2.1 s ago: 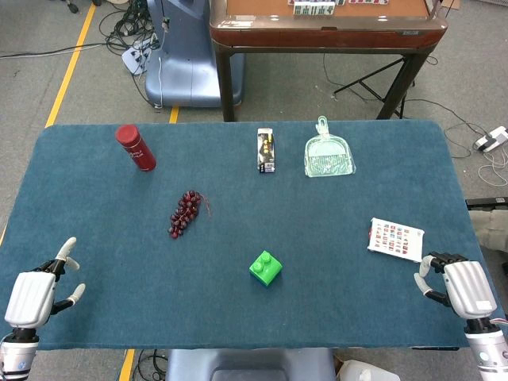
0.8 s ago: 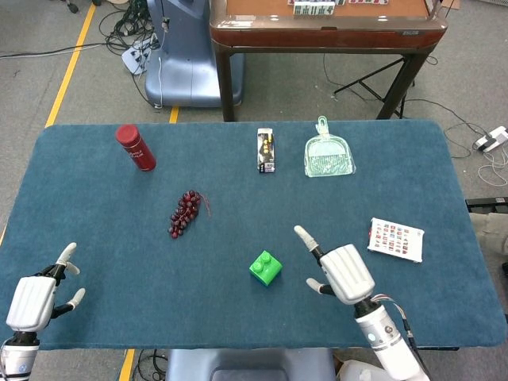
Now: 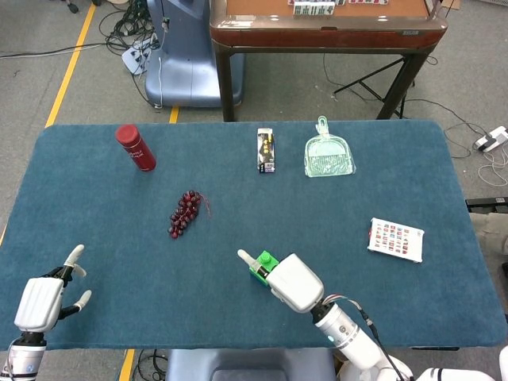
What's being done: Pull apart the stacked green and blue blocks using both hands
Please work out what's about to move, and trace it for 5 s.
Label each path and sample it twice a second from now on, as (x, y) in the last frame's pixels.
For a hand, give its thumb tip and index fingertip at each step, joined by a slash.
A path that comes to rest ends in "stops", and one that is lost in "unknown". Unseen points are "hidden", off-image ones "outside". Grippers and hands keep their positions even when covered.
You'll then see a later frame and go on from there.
green block: (266, 268) (266, 268) (266, 268) (266, 268) (267, 266) (275, 261) (279, 258) stops
blue block: (266, 272) hidden hidden hidden hidden (274, 266) (278, 264) stops
right robot hand: (271, 291)/(239, 252) (256, 292)/(219, 260) (254, 289)/(217, 256) (251, 288)/(214, 257) (261, 285)/(225, 251) (278, 282)/(243, 241) (292, 278)/(258, 230) (301, 280)/(279, 235) (293, 278)/(275, 237) (289, 274)/(273, 239) (291, 273)/(279, 245)

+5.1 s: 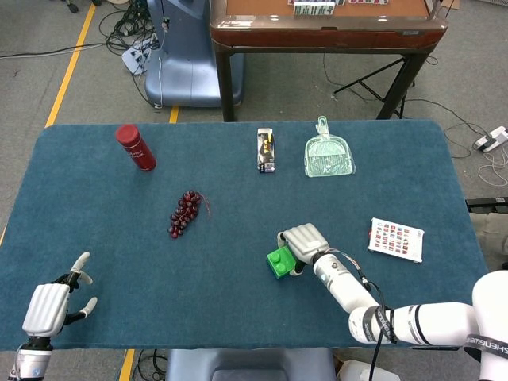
green block: (282, 261) (286, 248) (295, 230) (292, 222) (267, 225) (245, 223) (242, 220) (241, 224) (240, 227) stops
blue block: (281, 265) (282, 252) (287, 233) (279, 225) (253, 228) (232, 226) (231, 225) (232, 230) (230, 234) stops
left robot hand: (96, 298)/(89, 253) (103, 292)/(96, 243) (125, 276)/(119, 222) (164, 262)/(161, 197) (198, 262)/(197, 188) (220, 261)/(217, 188) (233, 268)/(229, 199) (244, 263)/(236, 195) (243, 258)/(231, 190) stops
right robot hand: (291, 273)/(280, 246) (295, 262)/(287, 233) (304, 245)/(298, 212) (301, 239)/(295, 203) (276, 243)/(271, 206) (254, 241)/(250, 203) (249, 238)/(248, 201) (248, 242)/(248, 205) (248, 245)/(247, 207) stops

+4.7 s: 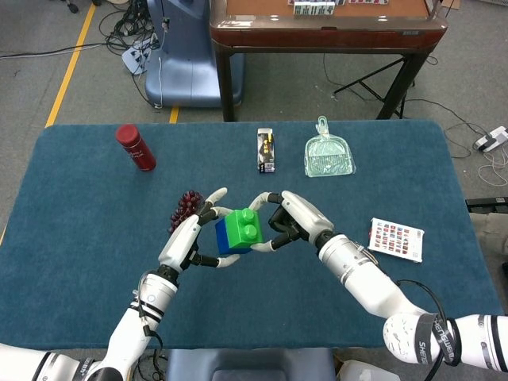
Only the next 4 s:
green block: (244, 228) (243, 228) (245, 227) (249, 223) (270, 223) (287, 225) (304, 230) stops
blue block: (233, 237) (232, 237) (231, 237) (230, 238) (225, 244) (222, 247) (244, 233) (272, 208) (272, 208)
left robot hand: (239, 256)/(226, 189) (240, 255)/(227, 190) (239, 253)/(225, 189) (236, 254)/(222, 192) (229, 260)/(218, 200) (224, 264)/(216, 206) (212, 264)/(203, 206) (166, 261)/(153, 199) (113, 265)/(96, 197)
right robot hand: (252, 246)/(250, 209) (251, 247)/(249, 209) (253, 245)/(251, 208) (257, 242)/(256, 204) (277, 241)/(276, 206) (293, 241)/(291, 199) (305, 239)/(304, 185) (346, 237)/(345, 193) (398, 251)/(396, 205)

